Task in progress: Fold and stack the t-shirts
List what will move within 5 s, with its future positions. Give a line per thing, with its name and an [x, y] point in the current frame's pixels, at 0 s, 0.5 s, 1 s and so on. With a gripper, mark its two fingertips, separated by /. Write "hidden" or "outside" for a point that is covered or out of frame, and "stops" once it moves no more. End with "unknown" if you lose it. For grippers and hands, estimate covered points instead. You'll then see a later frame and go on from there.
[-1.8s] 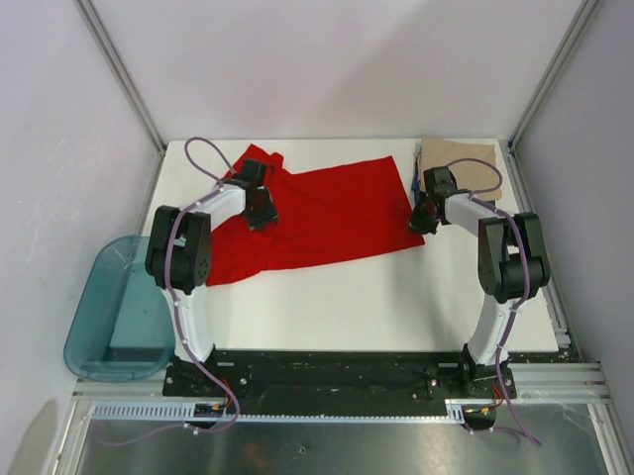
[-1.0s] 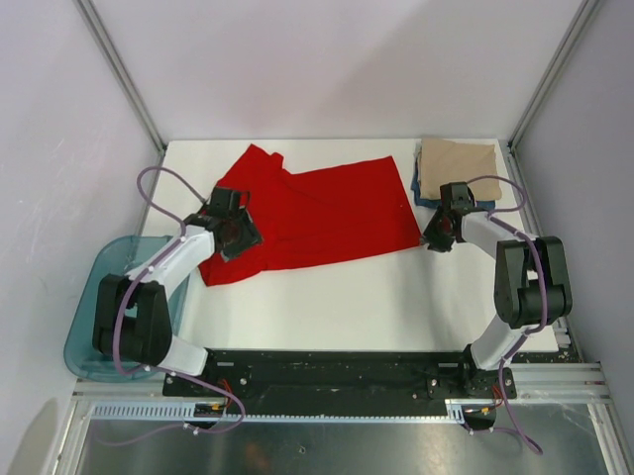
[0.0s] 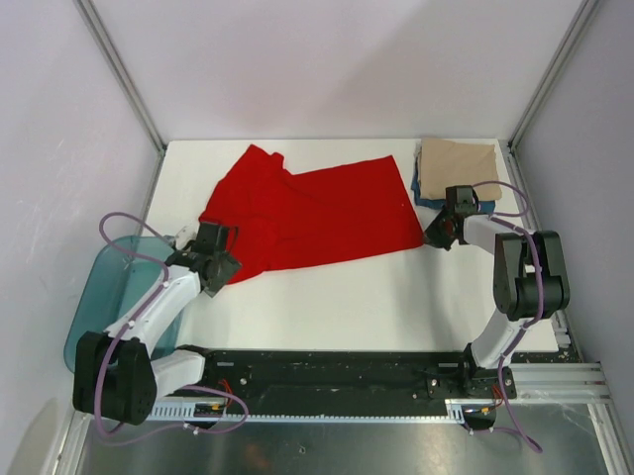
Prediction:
robot's left gripper: [218, 285]/[232, 270] [215, 291]/[224, 281] [217, 275]/[217, 275] [214, 278]/[220, 273] [219, 283]/[223, 279] [212, 274]/[212, 274] [209, 276]/[216, 271] [214, 292]/[222, 285] [214, 288]/[223, 279] [212, 294]/[223, 284] [217, 282]/[217, 282]

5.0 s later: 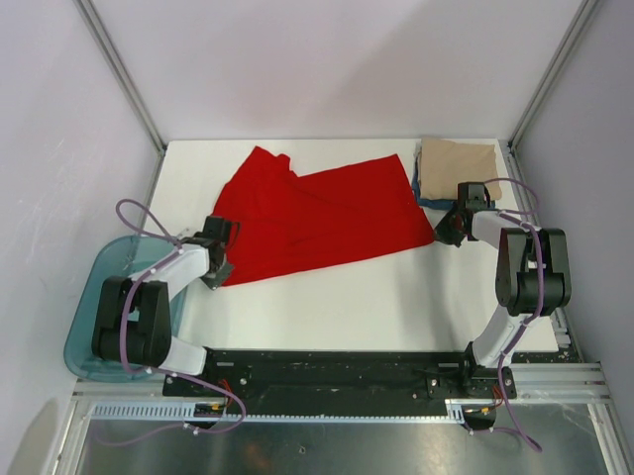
red t-shirt: [314, 217] [316, 231] [318, 243] [321, 256] [323, 268] stops
robot's left gripper: [217, 282]/[217, 282] [210, 294]/[210, 294] [208, 311]/[208, 311] [201, 330]/[210, 317] [206, 282]/[228, 264] [258, 192]/[277, 188] [266, 185]/[283, 182] [276, 187]/[282, 186] stops
robot's right gripper: [435, 238]/[435, 238] [440, 253]/[440, 253] [454, 297]/[454, 297] [453, 309]/[462, 321] [442, 251]/[455, 261] [430, 229]/[440, 235] [427, 216]/[436, 221] [427, 211]/[436, 216] [426, 205]/[434, 209] [428, 209]/[436, 212] [430, 213]/[434, 215]

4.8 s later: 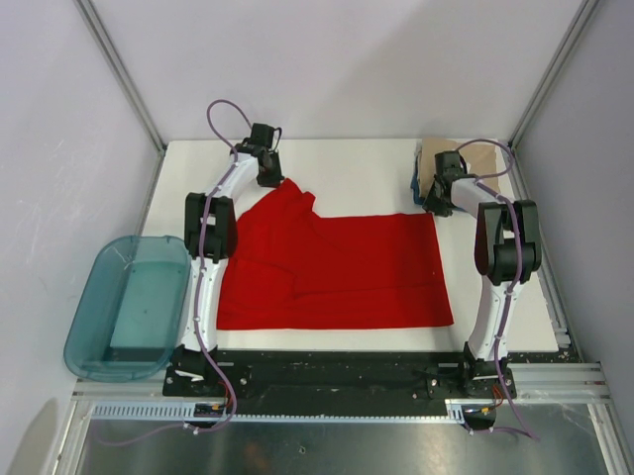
red t-shirt: [323, 268] [324, 268] [325, 267] [330, 264] [330, 264] [330, 264] [330, 264] [330, 262] [333, 255] [334, 261] [336, 268]
robot's left gripper: [279, 187]/[279, 187] [279, 187]/[279, 187] [278, 180]/[278, 180] [279, 167]/[279, 167] [283, 177]/[294, 175] [284, 183]/[293, 182] [286, 183]/[286, 183] [285, 174]/[285, 174] [280, 155]/[280, 155] [273, 181]/[273, 181] [257, 221]/[257, 221]
robot's right gripper: [428, 212]/[435, 214] [431, 215]/[432, 215] [441, 217]/[441, 217] [451, 214]/[451, 214] [450, 214]/[450, 214] [450, 214]/[450, 214] [445, 214]/[445, 214] [450, 208]/[450, 208] [456, 206]/[456, 206] [457, 209]/[457, 209] [462, 232]/[462, 232]

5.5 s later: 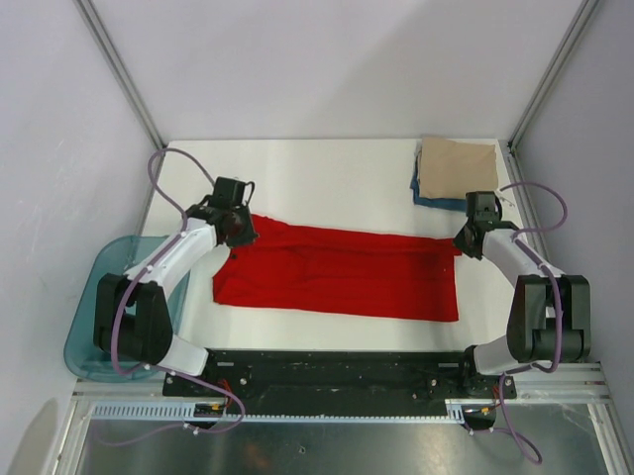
robot's left gripper: [251, 241]/[251, 241] [249, 252]/[249, 252] [248, 256]/[248, 256] [247, 267]/[247, 267] [249, 271]/[249, 271] [249, 272]/[249, 272] [249, 273]/[249, 273] [243, 270]/[243, 270] stops
robot's right gripper: [464, 249]/[464, 249] [460, 255]/[460, 255] [462, 258]/[462, 258] [462, 262]/[462, 262] [462, 262]/[464, 263] [460, 256]/[467, 262] [451, 249]/[457, 253] [444, 252]/[448, 255] [459, 265]/[465, 270] [453, 271]/[458, 277] [454, 274]/[454, 275]

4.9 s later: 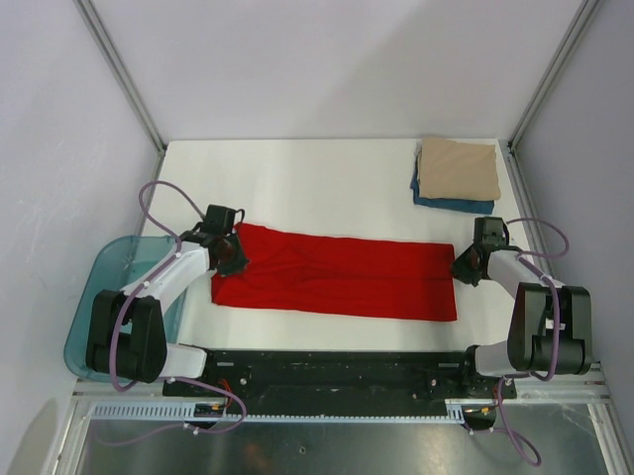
robot's left gripper: [242, 269]/[242, 269] [244, 240]/[244, 240] [240, 207]/[240, 207] [237, 226]/[237, 226] [237, 256]/[237, 256] [237, 256]/[237, 256] [238, 266]/[238, 266] [240, 268]/[244, 266] [244, 245]/[249, 243] [258, 224]/[267, 220] [258, 228]/[263, 226]
robot's right gripper: [453, 274]/[455, 275] [456, 272]/[456, 272] [457, 243]/[457, 243] [457, 245]/[457, 245] [453, 271]/[453, 271] [456, 270]/[456, 270] [455, 277]/[455, 277] [453, 255]/[463, 264] [446, 246]/[456, 254] [445, 247]/[453, 253] [447, 247]/[451, 250]

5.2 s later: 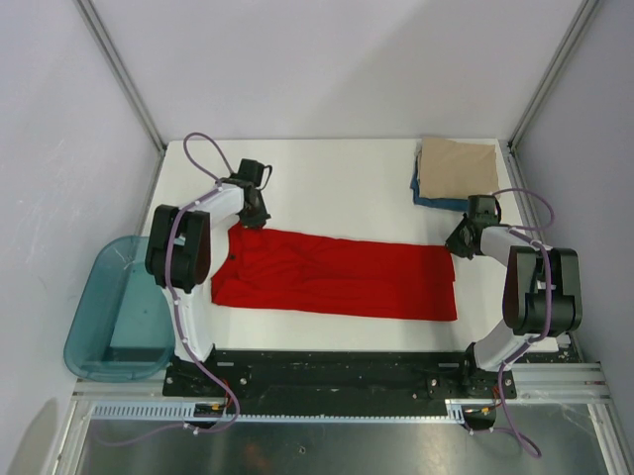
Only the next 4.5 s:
robot's left gripper: [259, 227]/[260, 227] [258, 224]/[258, 224] [261, 211]/[261, 211] [251, 211]/[265, 207] [240, 259]/[252, 254] [241, 255]/[251, 251] [248, 255]/[249, 255] [249, 250]/[249, 250] [249, 247]/[249, 247] [249, 253]/[249, 253]
robot's right gripper: [448, 248]/[450, 249] [453, 250]/[453, 250] [457, 252]/[457, 252] [454, 241]/[462, 247] [376, 215]/[384, 217] [321, 225]/[329, 225] [297, 231]/[309, 229] [290, 236]/[304, 233] [291, 237]/[295, 236] [300, 243]/[300, 243]

